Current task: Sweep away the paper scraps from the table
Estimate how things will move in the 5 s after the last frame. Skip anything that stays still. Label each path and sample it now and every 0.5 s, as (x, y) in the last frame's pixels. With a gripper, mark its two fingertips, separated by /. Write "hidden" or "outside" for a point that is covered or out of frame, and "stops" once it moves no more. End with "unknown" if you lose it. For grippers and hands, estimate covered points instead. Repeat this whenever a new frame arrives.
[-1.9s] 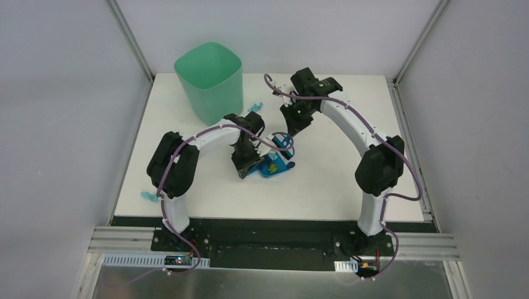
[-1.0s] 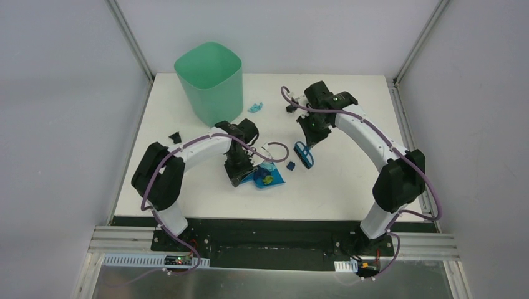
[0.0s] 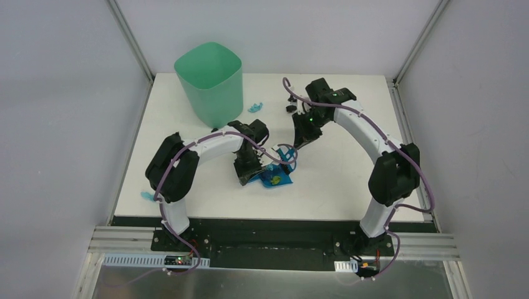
blue dustpan: (273, 176) (273, 168) (277, 136) (279, 110) (278, 94) (255, 70) (210, 48) (193, 56) (184, 56) (187, 51) (193, 44)
blue hand brush: (287, 158) (306, 145) (309, 149) (311, 152) (310, 151) (310, 152) (310, 154) (310, 156) stops
green paper scrap: (275, 180) (277, 172) (280, 142) (282, 118) (280, 101) (257, 79) (214, 56) (197, 62) (187, 66) hidden hidden
dark blue paper scrap: (278, 171) (278, 164) (281, 133) (283, 108) (281, 91) (256, 71) (210, 50) (193, 57) hidden hidden hidden
robot's left gripper: (244, 181)/(245, 184) (243, 174)/(244, 177) (247, 148)/(248, 151) (252, 119)/(254, 122) (248, 110)/(250, 113) (226, 95)/(228, 98) (190, 80)/(194, 82) (169, 83)/(172, 85) (156, 80)/(159, 83) (155, 70)/(157, 74) (156, 57)/(158, 61)
robot's right gripper: (296, 147)/(296, 147) (319, 141)/(320, 141) (331, 153)/(331, 153) (326, 150)/(326, 150) (326, 150)/(327, 150) (326, 151)/(327, 151) (326, 153)/(327, 153) stops

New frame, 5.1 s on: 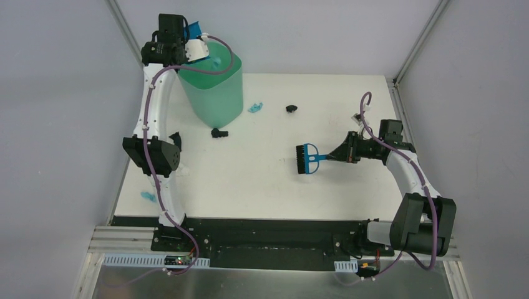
blue dustpan: (194, 42) (195, 43) (194, 41) (192, 35) (188, 35) (210, 103) (212, 162) (213, 167) (218, 166) (214, 175) (214, 182)
blue hand brush: (311, 159) (311, 159) (312, 159) (312, 159) (313, 157) (314, 147) (290, 137) (288, 108) (305, 102) (283, 123) hidden
round black paper scrap: (291, 108) (291, 108) (291, 108) (291, 108) (291, 108) (291, 108) (291, 108) (291, 108) (289, 112) (280, 132) (276, 141)
robot's left gripper: (157, 53)/(158, 57) (155, 46)/(156, 50) (154, 40)/(154, 44) (154, 40)/(154, 44) (146, 53)/(148, 57) (180, 131)/(183, 134) (182, 183)/(184, 186) (184, 186)/(186, 189) (193, 183)/(195, 186) (185, 192)/(187, 194) (187, 196)/(188, 199)
robot's right gripper: (327, 156)/(327, 156) (327, 157)/(327, 157) (327, 157)/(327, 157) (327, 157)/(327, 157) (328, 157)/(328, 157) (337, 141)/(337, 141) (305, 132)/(305, 131) (296, 98)/(296, 98) (307, 97)/(307, 96) (285, 121)/(285, 121) (279, 105)/(279, 104)

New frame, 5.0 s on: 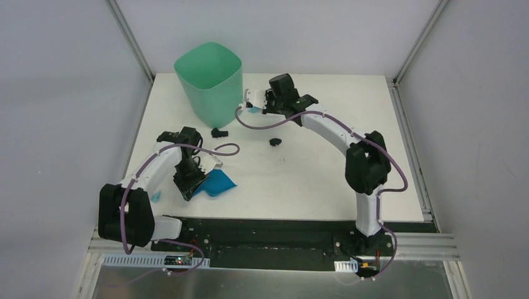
blue hand brush: hidden hidden (264, 140) (245, 114) (229, 117) (228, 131) (247, 125) (260, 109) (260, 111) (254, 131) (272, 145)
round black paper scrap: (275, 142) (275, 144) (275, 146) (275, 149) (275, 149) (275, 149) (275, 149) (275, 149) (275, 149) (276, 149) (284, 153)
oblong black paper scrap: (219, 133) (219, 133) (219, 133) (219, 133) (217, 133) (221, 132) (238, 130) (248, 130) (248, 130) (251, 132) (269, 152)
light blue paper scrap: (255, 107) (258, 123) (261, 146) (262, 154) (262, 154) (262, 154) (262, 154) (262, 154) (262, 154) (263, 154) (267, 160)
robot's left gripper: (187, 196)/(189, 199) (186, 196)/(188, 199) (183, 197)/(185, 200) (178, 198)/(180, 201) (176, 201)/(178, 204) (176, 199)/(178, 202) (177, 198)/(179, 201) (181, 196)/(183, 199) (182, 200)/(184, 202) (182, 200)/(183, 203) (192, 195)/(193, 198)
robot's right gripper: (277, 102)/(277, 101) (263, 106)/(263, 106) (267, 136)/(267, 136) (259, 108)/(260, 107) (236, 118)/(237, 118) (230, 124)/(230, 124) (264, 124)/(264, 124) (270, 101)/(270, 101) (265, 107)/(265, 107) (259, 118)/(259, 118) (282, 136)/(282, 135)

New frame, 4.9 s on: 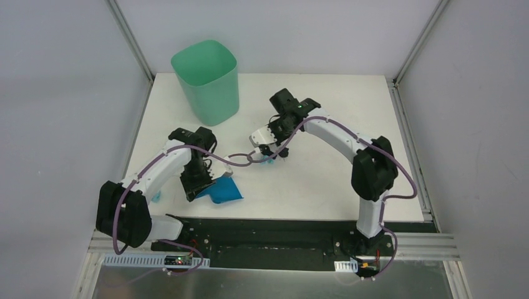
blue dustpan: (221, 189) (231, 184) (237, 178) (245, 176) (250, 174) (252, 173) (251, 175) (252, 169) (255, 157) (256, 128) (241, 92)
blue hand brush: (269, 149) (287, 130) (297, 133) (279, 154) (263, 163) (284, 146) (268, 159) (276, 160) (300, 154) (306, 153) (308, 149)
round black paper scrap: (283, 153) (288, 154) (288, 154) (272, 170) (257, 177) (256, 176) (255, 178) (257, 173) (259, 164) (259, 136) (244, 100)
oblong black paper scrap: (268, 151) (274, 157) (274, 157) (263, 169) (251, 174) (252, 173) (251, 175) (252, 170) (254, 160) (254, 132) (239, 98)
light blue paper scrap: (267, 159) (267, 164) (267, 164) (255, 167) hidden hidden hidden hidden hidden hidden hidden
robot's left gripper: (190, 197)/(191, 200) (202, 187)/(203, 190) (209, 183)/(210, 185) (215, 182)/(216, 185) (220, 181)/(222, 184) (223, 181)/(224, 183) (222, 183)/(223, 185) (222, 182)/(223, 185) (224, 175)/(225, 178) (225, 142)/(227, 145) (214, 113)/(217, 116)
robot's right gripper: (279, 134)/(278, 133) (305, 109)/(305, 109) (306, 126)/(307, 125) (284, 144)/(285, 144) (273, 149)/(274, 149) (291, 137)/(292, 137) (277, 145)/(277, 145) (286, 136)/(287, 136) (317, 145)/(317, 146) (321, 148)/(322, 148) (324, 146)/(324, 146)

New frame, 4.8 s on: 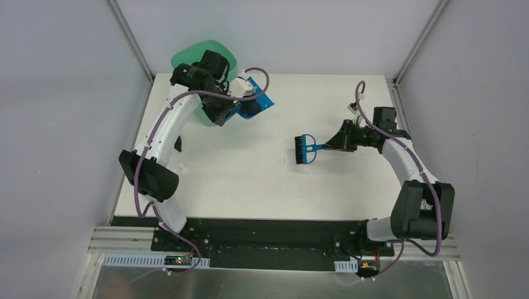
blue dustpan: (251, 100) (221, 75) (201, 64) (181, 54) (191, 42) (205, 41) (202, 39) (188, 49) (191, 97) (185, 127) (162, 123)
blue hand brush: (308, 149) (308, 149) (307, 150) (307, 150) (307, 152) (307, 152) (307, 152) (306, 151) (288, 153) (247, 162) (201, 170)
round black paper scrap: (254, 108) (223, 84) (202, 75) (182, 66) hidden hidden hidden hidden hidden hidden hidden
oblong black paper scrap: (249, 106) (218, 84) (198, 75) (178, 67) hidden (218, 72) hidden hidden hidden hidden hidden
robot's left gripper: (220, 120)/(222, 123) (195, 103)/(197, 105) (162, 95)/(165, 97) (147, 80)/(150, 82) (151, 56)/(153, 59) (165, 49)/(166, 53) (160, 48)/(161, 52) (153, 57)/(155, 61) (167, 136)/(171, 138) (169, 158)/(172, 160) (148, 152)/(152, 153)
robot's right gripper: (324, 146)/(324, 146) (323, 146)/(323, 147) (323, 147)/(323, 147) (323, 147)/(323, 147) (322, 149)/(323, 149) (323, 149)/(323, 149) (323, 149)/(323, 149) (323, 148)/(323, 148) (311, 148)/(312, 148) (263, 150)/(264, 150) (209, 161)/(209, 161)

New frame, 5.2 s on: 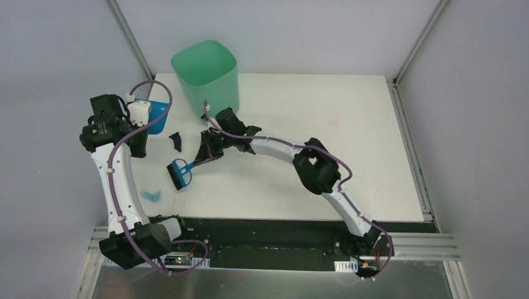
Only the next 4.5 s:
blue dustpan: (150, 118) (157, 119) (158, 120) (160, 121) (163, 121) (163, 121) (161, 123) (166, 128) (186, 140) (213, 162)
blue hand brush: (181, 173) (158, 185) (171, 186) (209, 166) (222, 149) (182, 154) (185, 144) (213, 148) (258, 148) (294, 130)
light blue paper scrap: (150, 196) (150, 197) (161, 192) (203, 173) (246, 155) (246, 154) (246, 154) (247, 154) (267, 154) (288, 154)
tapered black paper scrap: (176, 141) (176, 141) (176, 141) (176, 141) (176, 141) (177, 141) (179, 139) (208, 144) (251, 148) (268, 146)
white paper scrap: (179, 169) hidden (182, 167) (191, 159) (198, 154) (198, 154) (198, 154) (218, 161) (245, 171) (251, 173)
robot's left gripper: (139, 152)/(144, 152) (144, 153)/(148, 154) (145, 155)/(149, 156) (149, 155)/(153, 156) (150, 153)/(154, 154) (151, 156)/(155, 157) (146, 157)/(150, 158) (149, 163)/(154, 164) (160, 166)/(163, 168) (191, 180)/(192, 182)
robot's right gripper: (195, 164)/(195, 164) (171, 175)/(171, 175) (175, 184)/(176, 184) (223, 162)/(224, 162) (234, 144)/(235, 144) (189, 150)/(190, 150) (193, 140)/(193, 140) (214, 148)/(214, 149) (281, 144)/(281, 144) (310, 118)/(311, 118)

